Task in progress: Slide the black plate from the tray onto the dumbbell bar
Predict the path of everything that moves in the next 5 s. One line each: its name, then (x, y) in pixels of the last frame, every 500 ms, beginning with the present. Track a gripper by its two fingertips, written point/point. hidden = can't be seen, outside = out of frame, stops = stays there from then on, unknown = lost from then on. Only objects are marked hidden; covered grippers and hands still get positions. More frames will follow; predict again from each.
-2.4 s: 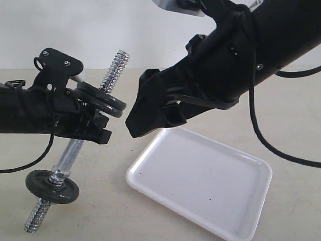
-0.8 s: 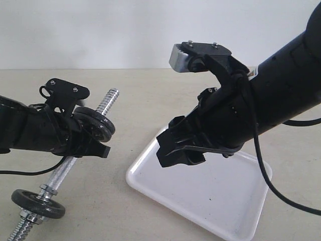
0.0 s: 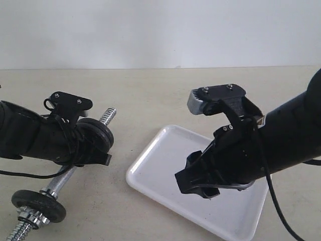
dumbbell bar with weights: (63, 177) (63, 177) (63, 177) (63, 176) (63, 173) (65, 173) (65, 173) (67, 173) (69, 173) (80, 170) (92, 167)
black weight plate: (96, 133) (96, 133) (95, 133) (94, 132) (93, 129) (95, 129) (95, 129) (97, 130) (100, 130) (113, 128) (125, 126)
robot's left gripper: (86, 149)/(96, 153) (86, 149)/(96, 153) (86, 149)/(96, 152) (82, 147)/(97, 152) (69, 137)/(99, 146) (69, 137)/(99, 145) (77, 141)/(106, 148) (85, 137)/(113, 141) (79, 137)/(106, 143) (83, 155)/(103, 160) (111, 144)/(128, 149)
robot's right gripper: (177, 187)/(202, 176) (187, 181)/(196, 178) (192, 184)/(192, 183) (204, 201)/(204, 201) (212, 211)/(212, 211) (211, 210)/(211, 210) stops

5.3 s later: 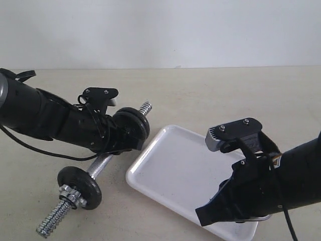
robot's left gripper: (124, 144)/(133, 146) (124, 140)/(133, 143) (125, 141)/(134, 143) (126, 135)/(144, 140) (124, 117)/(153, 123) outside outside outside outside outside outside
robot's right gripper: (211, 208)/(211, 208) (211, 208)/(211, 208) (211, 210)/(211, 210) (211, 210)/(211, 210) (211, 210)/(211, 210) (212, 212)/(212, 212) outside outside (168, 204)/(168, 204) outside outside

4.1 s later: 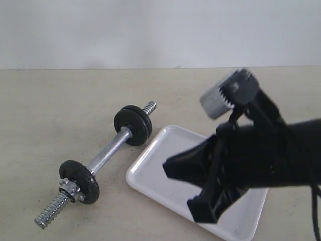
robot's right gripper: (164, 170)/(164, 169) outside outside outside outside outside (313, 164)/(314, 164) (299, 184)/(300, 184) (296, 191)/(296, 190) (300, 182)/(300, 182) (301, 182)/(302, 181)

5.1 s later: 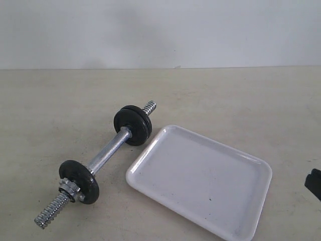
robot's right gripper: (303, 180)/(303, 180) (303, 180)/(304, 180) (305, 176)/(305, 176) outside outside outside outside stops

